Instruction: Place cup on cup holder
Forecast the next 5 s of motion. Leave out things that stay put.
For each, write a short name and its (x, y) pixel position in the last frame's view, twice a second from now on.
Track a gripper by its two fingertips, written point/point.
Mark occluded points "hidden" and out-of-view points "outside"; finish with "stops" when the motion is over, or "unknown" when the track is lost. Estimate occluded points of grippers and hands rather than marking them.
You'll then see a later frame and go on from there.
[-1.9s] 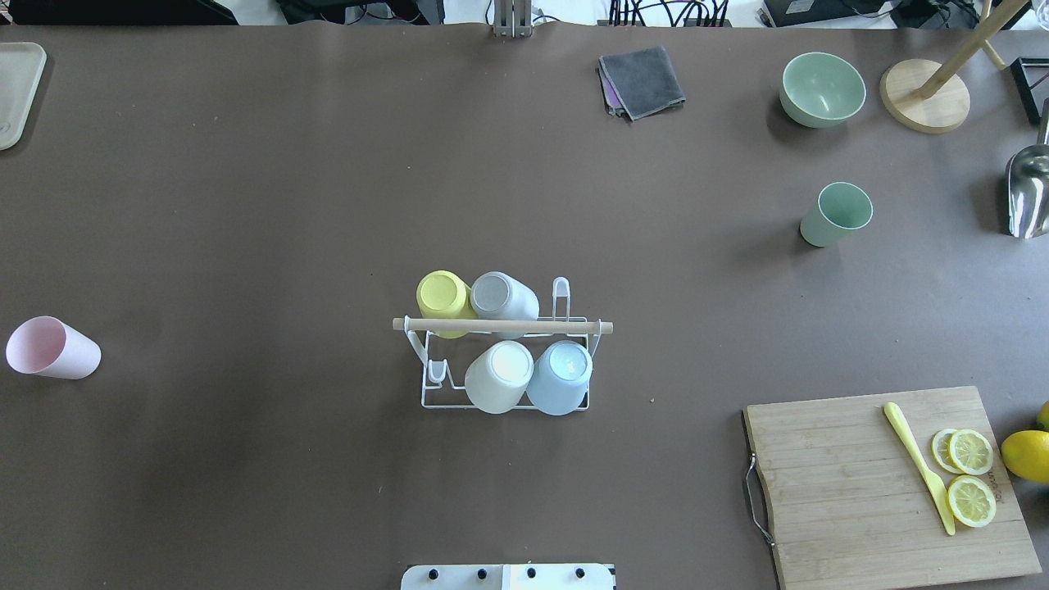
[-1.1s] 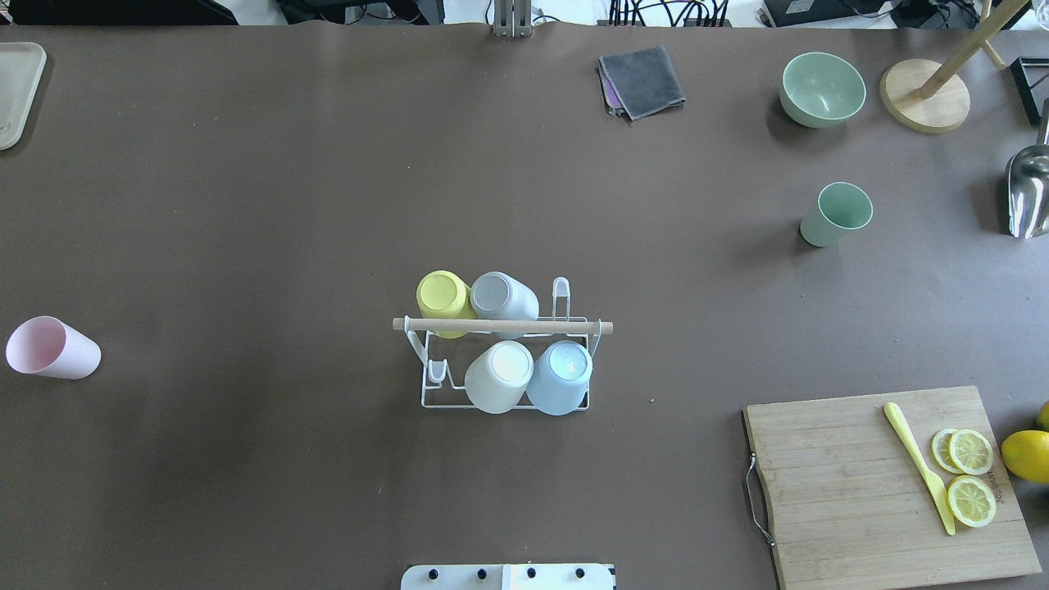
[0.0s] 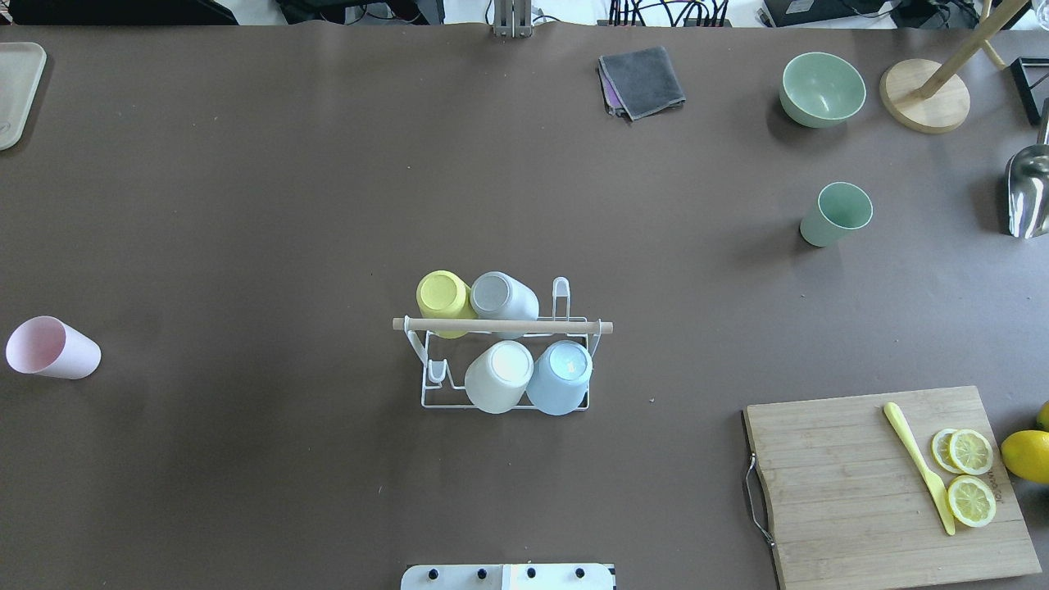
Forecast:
robot's left gripper: outside outside outside outside outside/(23, 140) outside/(18, 118) (19, 92)/(59, 166) (77, 156)/(93, 229) (79, 196)/(71, 267) (83, 234)/(51, 297) (92, 265)/(66, 328)
robot's right gripper: outside outside (1045, 189)/outside (916, 170)/(978, 151) (860, 181)/(916, 155) (847, 173)/(899, 143) (828, 189)/(873, 155) (827, 195)/(863, 155) (808, 199)/(840, 157) (810, 216)/(837, 171) (810, 226)/(834, 182)

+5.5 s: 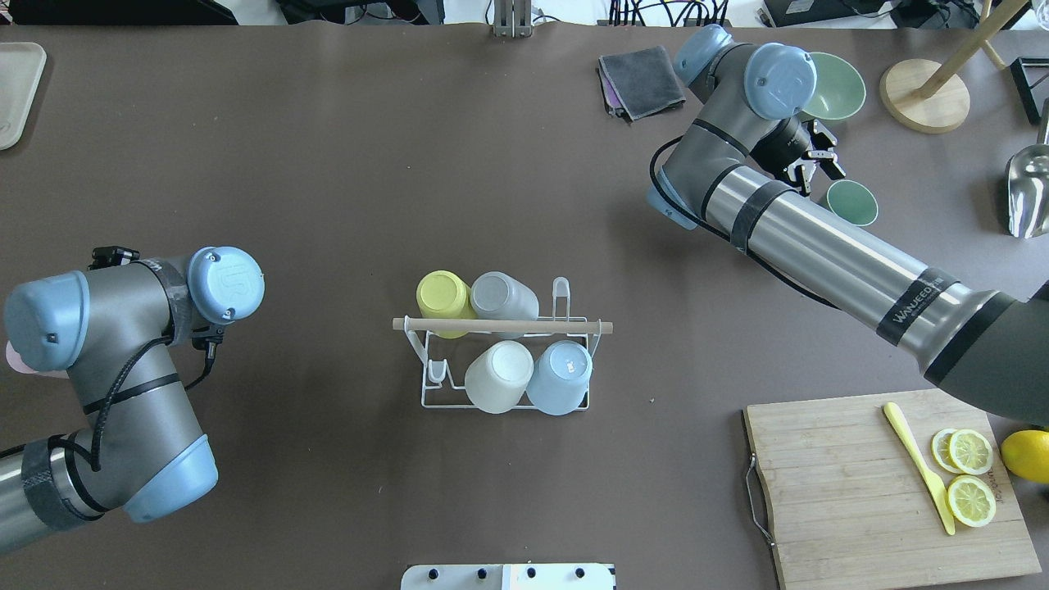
pink cup: (54, 347) (54, 347) (54, 347) (54, 347) (51, 347) (51, 347) (49, 341) (48, 335) (45, 333) (38, 334) (31, 324)
mint green cup: (841, 211) (843, 210) (842, 212) (841, 213) (838, 215) (838, 216) (836, 218) (851, 198) (852, 176) (877, 158) (889, 119)
robot's left gripper: (83, 281)/(69, 346) (94, 307)/(80, 370) (92, 332)/(73, 394) (90, 346)/(65, 407) (87, 345)/(59, 405) (81, 326)/(51, 385) (77, 313)/(47, 370) (70, 307)/(41, 364) (63, 303)/(34, 360) (48, 306)/(18, 363) (36, 305)/(10, 349)
robot's right gripper: (818, 228)/(837, 184) (825, 229)/(842, 185) (822, 232)/(837, 189) (826, 234)/(839, 192) (825, 237)/(838, 196) (824, 243)/(835, 204) (823, 242)/(832, 211) (834, 226)/(843, 192) (841, 195)/(854, 165) (871, 174)/(883, 149) (888, 129)/(899, 106)

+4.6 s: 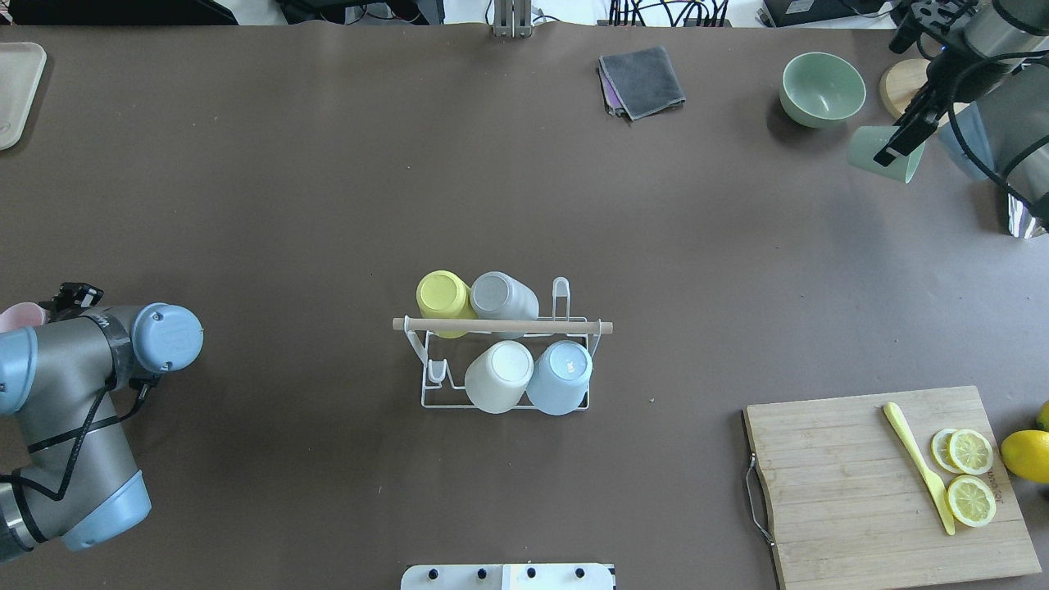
pink cup: (36, 334) (29, 319) hidden hidden (20, 121) (55, 120) (94, 119) (136, 125) (197, 173) (287, 293) (346, 313)
mint green cup: (887, 152) (890, 106) (855, 68) (776, 69) (720, 94) (669, 123) (618, 153) (573, 181) (564, 203) (562, 224) (560, 237)
robot's left gripper: (45, 307)/(14, 363) (34, 297)/(8, 339) (15, 215)/outside (10, 154)/outside outside (11, 66)/(40, 123) (91, 91)/(116, 140) (135, 101)/(159, 152) (220, 162)/(236, 213) (314, 268)/(319, 327) (388, 295)/(392, 354)
robot's right gripper: (878, 164)/(890, 140) (889, 115)/(899, 92) (857, 77)/(869, 52) (771, 83)/(787, 56) (711, 109)/(729, 82) (664, 111)/(682, 86) (601, 147)/(620, 117) (562, 200)/(583, 160) (551, 225)/(575, 180) (548, 244)/(573, 199) (541, 266)/(566, 221)

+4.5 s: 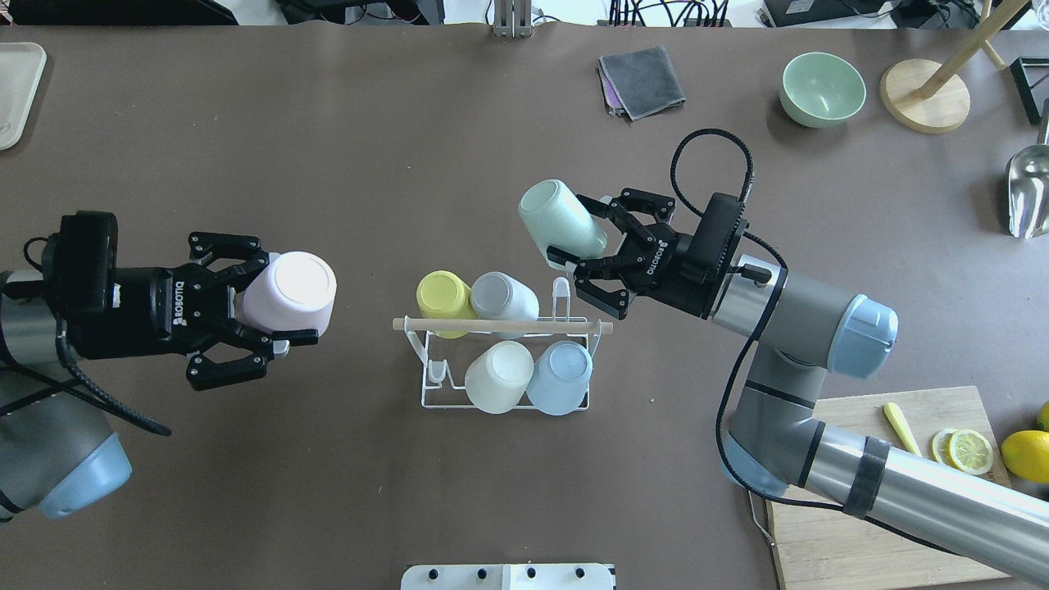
pink cup: (288, 295) (347, 313) (402, 330) (426, 331) (433, 341) (436, 350) (440, 366) stops
mint green cup: (562, 225) (560, 237) (559, 250) (559, 256) (569, 270) (562, 295) stops
robot's left gripper: (315, 269)/(320, 328) (389, 295)/(393, 354) (428, 309)/(433, 366) (449, 309)/(455, 364) (456, 321)/(462, 375) (459, 329)/(464, 383) (457, 329)/(462, 387) (452, 321)/(457, 396) (447, 309)/(456, 382) (371, 205)/(401, 264) (235, 173)/(287, 213)
robot's right gripper: (548, 244)/(573, 199) (541, 266)/(566, 221) (543, 272)/(568, 227) (545, 277)/(570, 232) (556, 283)/(585, 230) (581, 277)/(613, 214) (669, 255)/(688, 191) (814, 232)/(826, 183) (922, 175)/(955, 157) outside outside

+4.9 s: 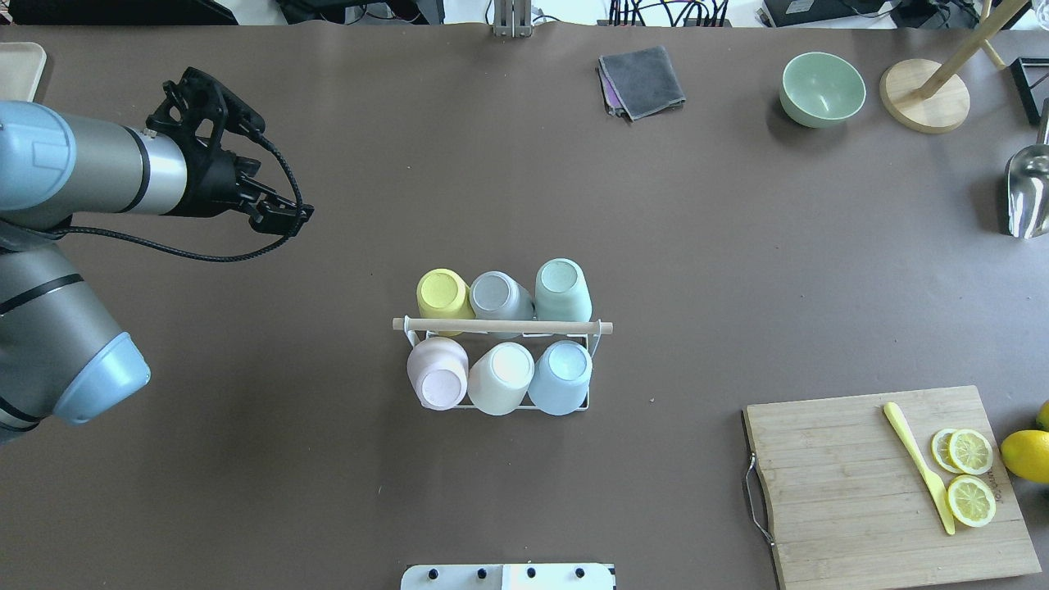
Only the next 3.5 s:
robot's left gripper: (258, 171)/(307, 213) (107, 189)/(172, 209) outside outside outside outside outside outside

